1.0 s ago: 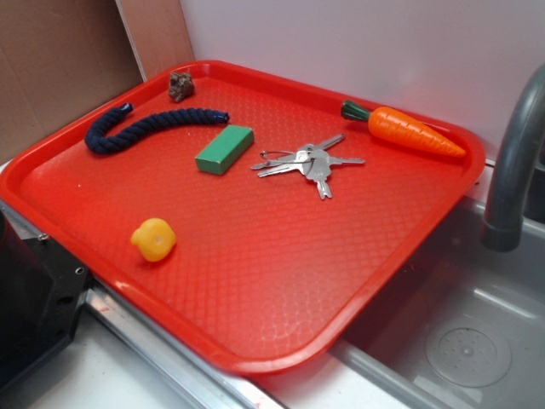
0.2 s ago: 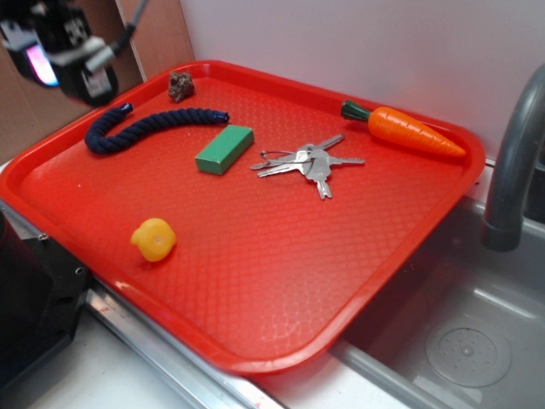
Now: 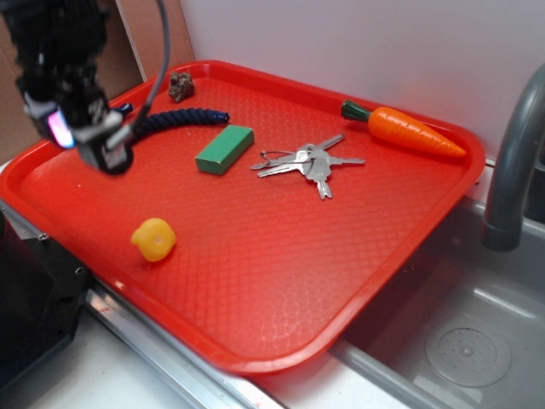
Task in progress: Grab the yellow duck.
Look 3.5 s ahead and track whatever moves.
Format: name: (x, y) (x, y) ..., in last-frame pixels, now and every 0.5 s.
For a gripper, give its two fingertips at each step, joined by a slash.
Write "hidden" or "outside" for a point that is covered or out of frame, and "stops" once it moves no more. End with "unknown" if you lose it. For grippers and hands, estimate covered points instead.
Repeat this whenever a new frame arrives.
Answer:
yellow rubber duck: (154, 239) (154, 237) (154, 235) (152, 228) (149, 222) stops
robot's right gripper: (79, 137)/(119, 153) (122, 243)/(152, 279) (131, 244)/(155, 279) (132, 246)/(145, 266) (152, 129)/(165, 140) (150, 129)/(178, 156) (120, 171)/(142, 206) (151, 214)/(167, 253)

